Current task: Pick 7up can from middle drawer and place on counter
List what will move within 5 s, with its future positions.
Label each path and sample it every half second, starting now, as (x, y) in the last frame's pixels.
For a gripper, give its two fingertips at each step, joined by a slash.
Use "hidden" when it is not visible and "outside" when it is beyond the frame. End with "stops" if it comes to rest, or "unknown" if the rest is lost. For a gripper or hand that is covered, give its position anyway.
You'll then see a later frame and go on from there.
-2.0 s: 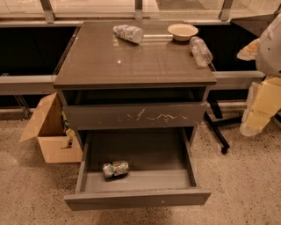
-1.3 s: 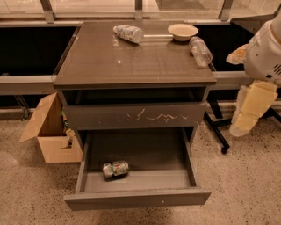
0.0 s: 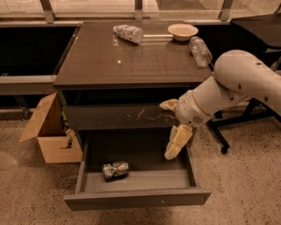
robot gripper with yellow fingers: (168, 157)/(160, 105) (162, 162)/(153, 112) (153, 168)/(143, 122) (142, 177)/(132, 134) (133, 179)/(125, 141) (130, 180)/(123, 143) (127, 180)/(120, 143) (124, 180)/(117, 145) (120, 182)/(114, 147) (116, 182)/(111, 153) (112, 179)/(110, 164)

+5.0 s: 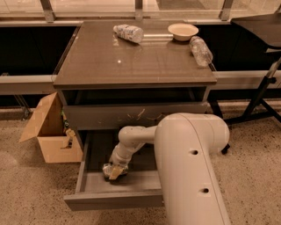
7up can: (115, 169) (117, 168) (125, 161) (133, 158) (134, 155) (136, 144) (138, 132) (141, 124) (152, 102) (153, 91) (155, 80)
robot gripper with yellow fingers: (112, 179)/(110, 164) (114, 178)/(111, 162) (121, 172)/(117, 155) (130, 169)/(124, 151) (131, 166)/(124, 148) (133, 157)/(125, 136) (134, 146)/(126, 123) (138, 139)/(129, 116) (148, 118)/(139, 93) (149, 106)/(140, 82) (149, 94)/(142, 70)

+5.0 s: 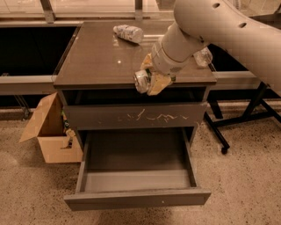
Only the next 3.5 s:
7up can: (155, 80) (155, 63) (156, 54) (156, 50) (157, 49) (158, 50) (159, 50) (157, 52)
robot gripper with yellow fingers: (149, 94)/(142, 70) (149, 77)/(144, 53) (149, 67)/(146, 44) (149, 61)/(148, 39) (149, 60)/(150, 39) (149, 61)/(151, 40) (151, 60)/(154, 40) (151, 67)/(159, 29)

